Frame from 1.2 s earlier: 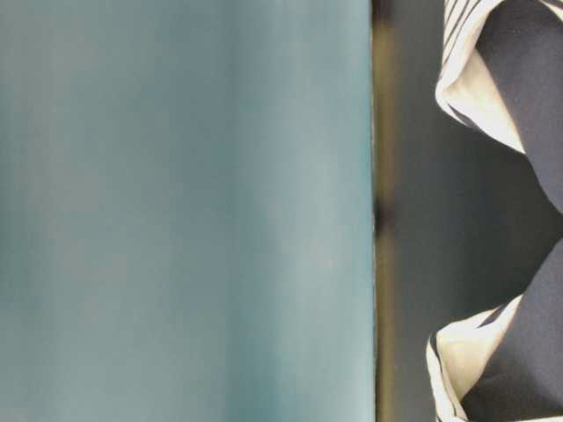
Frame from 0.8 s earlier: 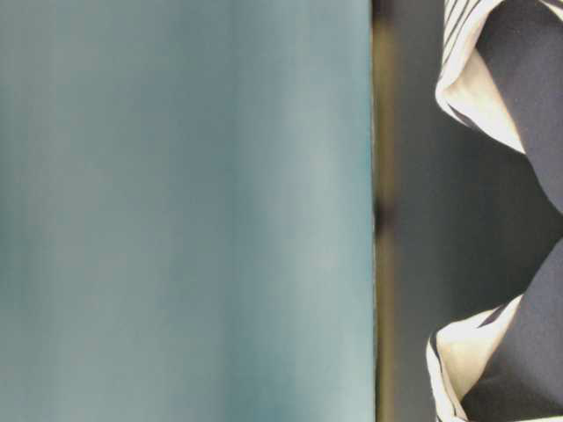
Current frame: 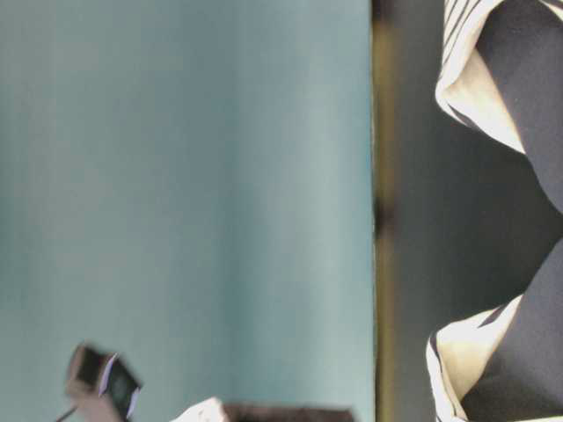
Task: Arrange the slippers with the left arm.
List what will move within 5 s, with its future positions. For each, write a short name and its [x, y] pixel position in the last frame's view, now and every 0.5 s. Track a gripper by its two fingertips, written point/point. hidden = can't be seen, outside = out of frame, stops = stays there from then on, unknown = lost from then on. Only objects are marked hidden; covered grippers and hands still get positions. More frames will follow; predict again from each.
striped slipper with navy insole: [503, 359] [503, 358] [490, 355] [416, 346] [451, 320] [486, 313] [500, 310] [503, 301] [500, 287] stops
black robot gripper: outside [448, 371]/[435, 410] [466, 384]/[441, 401] [394, 338]/[388, 340] [418, 300]/[410, 304] [445, 292]/[433, 294] [457, 286]/[440, 288] [469, 282]/[435, 284] [482, 253]/[427, 228] [418, 173]/[360, 153] [450, 89]/[399, 68]

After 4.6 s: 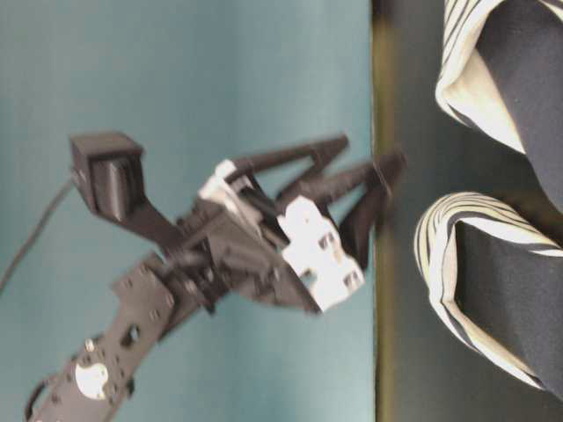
striped slipper with navy insole: [508, 75] [508, 75] [508, 66] [361, 101] [418, 122] [444, 125] [459, 131] [482, 130] [496, 127] stops
black robot gripper: [405, 158]/[347, 140] [459, 75]/[410, 53] [474, 10]/[458, 8] [341, 87]/[334, 88] [396, 115]/[388, 120] [411, 124]/[403, 129] [420, 130]/[411, 135] [429, 127]/[411, 140] [364, 137]/[348, 145] [256, 172]/[248, 166] [203, 244]/[194, 236]

